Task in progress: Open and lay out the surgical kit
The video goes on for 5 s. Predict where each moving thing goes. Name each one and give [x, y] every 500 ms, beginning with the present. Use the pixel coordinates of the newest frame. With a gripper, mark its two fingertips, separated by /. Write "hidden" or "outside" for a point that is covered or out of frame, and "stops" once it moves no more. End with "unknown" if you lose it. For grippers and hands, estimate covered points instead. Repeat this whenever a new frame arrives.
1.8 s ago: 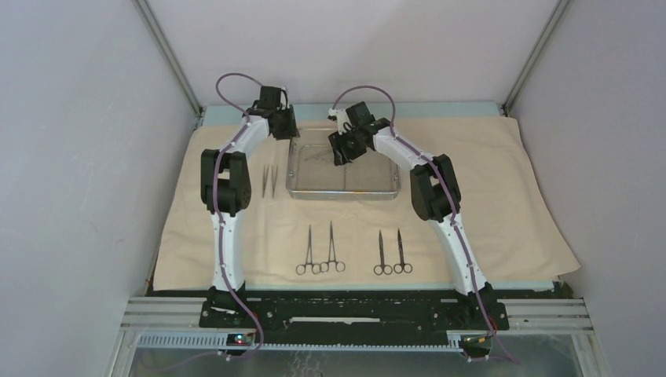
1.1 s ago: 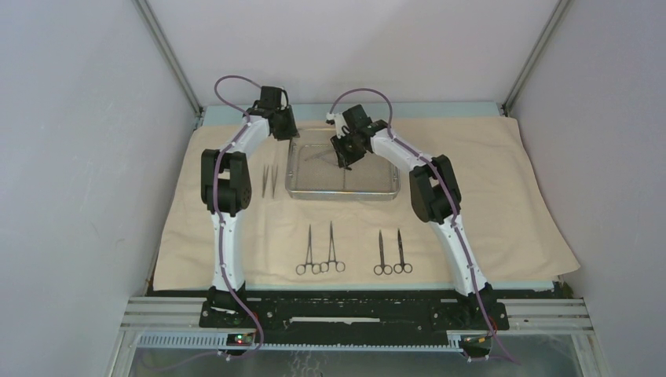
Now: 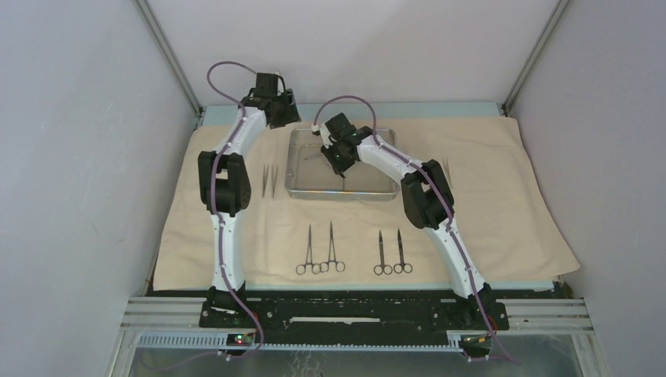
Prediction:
robot's left gripper: [285, 124]/[299, 120] [285, 121]/[299, 113] [301, 138]/[313, 127] [312, 137]/[324, 126] [311, 137]/[323, 126] [311, 138]/[322, 127] [292, 131]/[304, 118] [283, 136]/[294, 123] [279, 150]/[292, 139] [277, 171]/[291, 161] [278, 174]/[292, 165]
robot's right gripper: [337, 172]/[340, 170] [339, 170]/[339, 170] [341, 166]/[341, 166] [340, 167]/[343, 165] [338, 166]/[343, 163] [334, 163]/[340, 159] [325, 153]/[333, 147] [324, 156]/[334, 145] [328, 162]/[337, 153] [325, 168]/[336, 158] [331, 188]/[341, 179]

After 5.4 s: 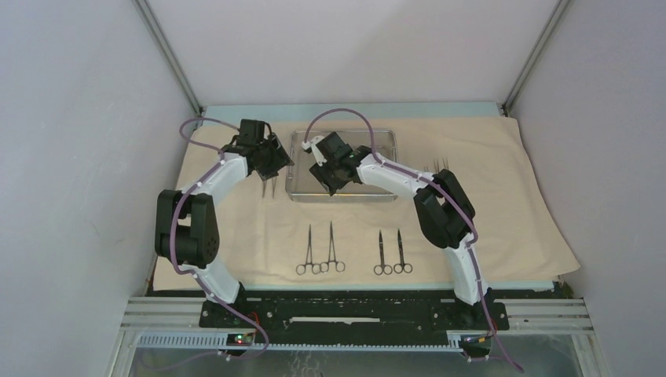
robot's left gripper: [278, 173]/[292, 163] [278, 173]/[292, 163] [283, 175]/[292, 171] [285, 166]/[290, 163] [288, 163]/[292, 161] [291, 159]/[296, 157] [290, 156]/[296, 153] [287, 148]/[296, 143] stops
robot's right gripper: [328, 191]/[338, 181] [323, 198]/[333, 189] [319, 204]/[329, 195] [318, 206]/[329, 197] [316, 205]/[327, 197] [316, 204]/[327, 195] [322, 198]/[334, 190] [331, 165]/[342, 155] [326, 161]/[336, 151] [328, 169]/[335, 160] [329, 168]/[331, 166]

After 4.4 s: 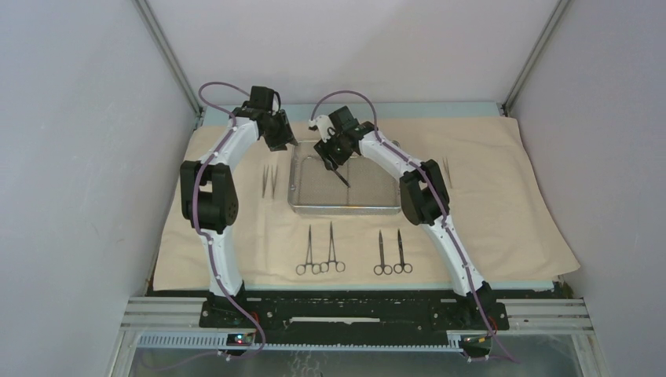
robot's left gripper: [287, 148]/[296, 144] [288, 148]/[296, 144] [288, 148]/[296, 144] [285, 145]/[294, 141] [285, 145]/[294, 140] [285, 145]/[294, 140] [285, 141]/[295, 136] [289, 131]/[298, 123] [295, 135]/[304, 127] stops
robot's right gripper: [327, 169]/[336, 159] [329, 168]/[331, 165] [330, 166]/[330, 166] [330, 167]/[330, 167] [328, 169]/[331, 166] [325, 174]/[328, 170] [327, 172]/[327, 172] [331, 169]/[331, 169] [333, 172]/[337, 169] [331, 181]/[337, 176] [335, 183]/[339, 179]

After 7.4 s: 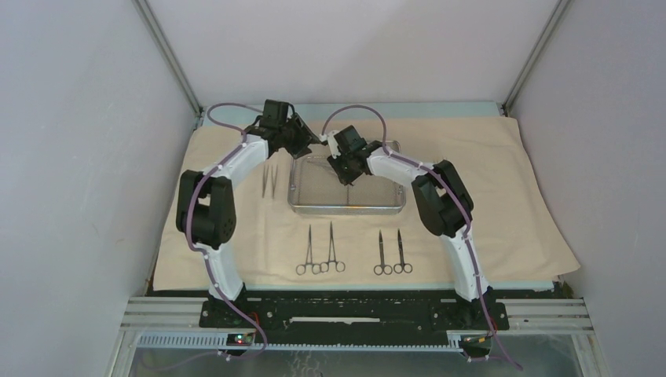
robot's left gripper: [312, 150]/[321, 142] [312, 156]/[321, 147] [320, 172]/[329, 163] stops
robot's right gripper: [342, 181]/[345, 178] [344, 180]/[344, 180] [342, 180]/[342, 180] [342, 180]/[342, 180] [341, 180]/[341, 180] [340, 180]/[341, 180] [335, 182]/[339, 180] [337, 184]/[342, 182] [334, 188]/[339, 185] stops

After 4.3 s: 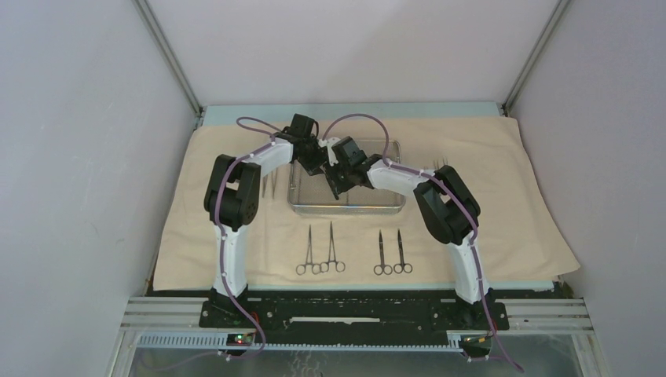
thin dark scalpel handle: [332, 185] [333, 186] [335, 186] [337, 187] [338, 187] [340, 188] [341, 188] [343, 189] stops
robot's left gripper: [323, 171]/[332, 163] [323, 171]/[332, 163] [323, 171]/[332, 163] [323, 171]/[332, 164] [322, 169]/[331, 161] [319, 163]/[329, 156] [313, 159]/[323, 152] [311, 162]/[321, 154] [316, 160]/[326, 152] stops

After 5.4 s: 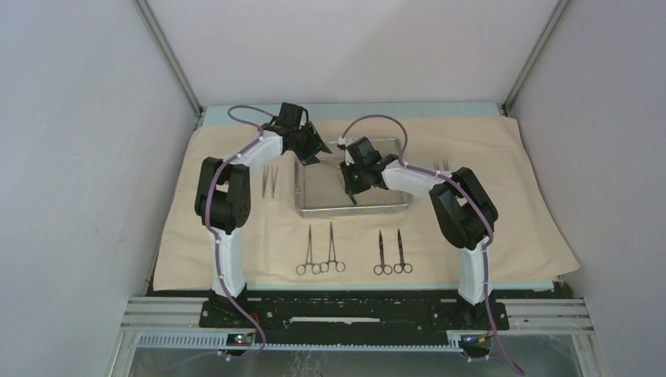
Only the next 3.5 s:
robot's left gripper: [320, 160]/[330, 152] [320, 160]/[331, 152] [322, 157]/[332, 148] [323, 161]/[333, 152] [328, 174]/[339, 166] [330, 175]/[341, 167] [331, 178]/[342, 170] [328, 182]/[340, 177]

